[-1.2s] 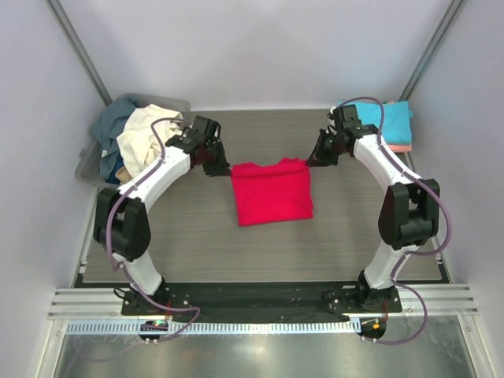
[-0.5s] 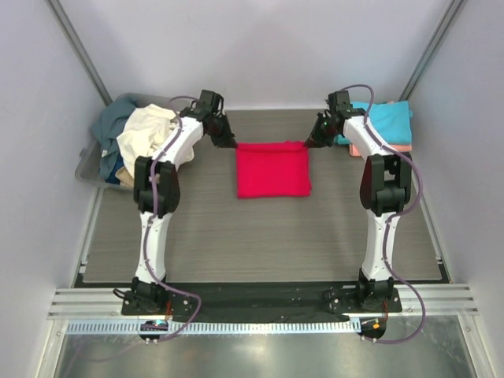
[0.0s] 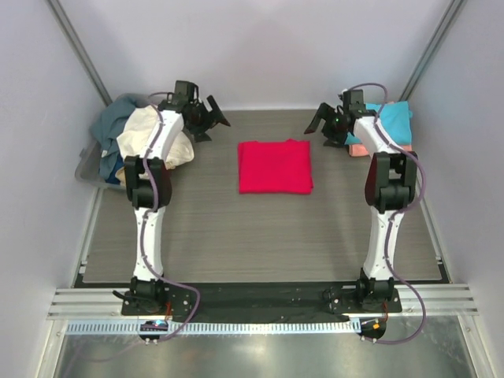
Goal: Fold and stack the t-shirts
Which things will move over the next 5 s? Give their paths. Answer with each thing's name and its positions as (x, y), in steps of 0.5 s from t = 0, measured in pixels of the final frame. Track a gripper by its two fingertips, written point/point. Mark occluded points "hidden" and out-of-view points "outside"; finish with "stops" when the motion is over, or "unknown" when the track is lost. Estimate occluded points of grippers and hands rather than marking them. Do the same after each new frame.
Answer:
red t-shirt: (275, 167) (275, 167) (273, 168) (265, 178) (281, 172) (312, 158) (339, 135) (358, 119) (367, 114) (375, 116) (379, 117)
robot's left gripper: (214, 138)/(231, 125) (205, 162)/(227, 152) (173, 208)/(199, 202) (167, 214)/(193, 208) (160, 211)/(187, 205) (161, 210)/(187, 204) (162, 210)/(188, 204) (163, 210)/(189, 204) (165, 212)/(191, 206) stops
robot's right gripper: (304, 133)/(322, 144) (298, 151)/(316, 158) (283, 145)/(292, 151) (277, 167)/(278, 167) (293, 149)/(294, 149) (316, 134)/(317, 134) (341, 109)/(342, 109) (364, 93)/(365, 93) (377, 88)/(378, 88) (394, 96)/(395, 96) (389, 97)/(391, 97)

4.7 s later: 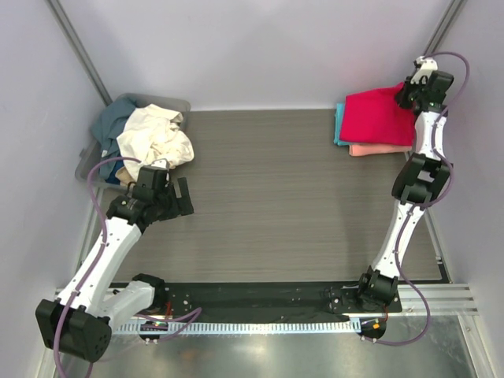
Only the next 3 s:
robot's right gripper: (395, 96)/(396, 96) (390, 90)/(413, 91) (423, 59)/(447, 66) (387, 93)/(392, 96) (385, 97)/(398, 102) (363, 43)/(387, 49) (266, 197)/(286, 197)

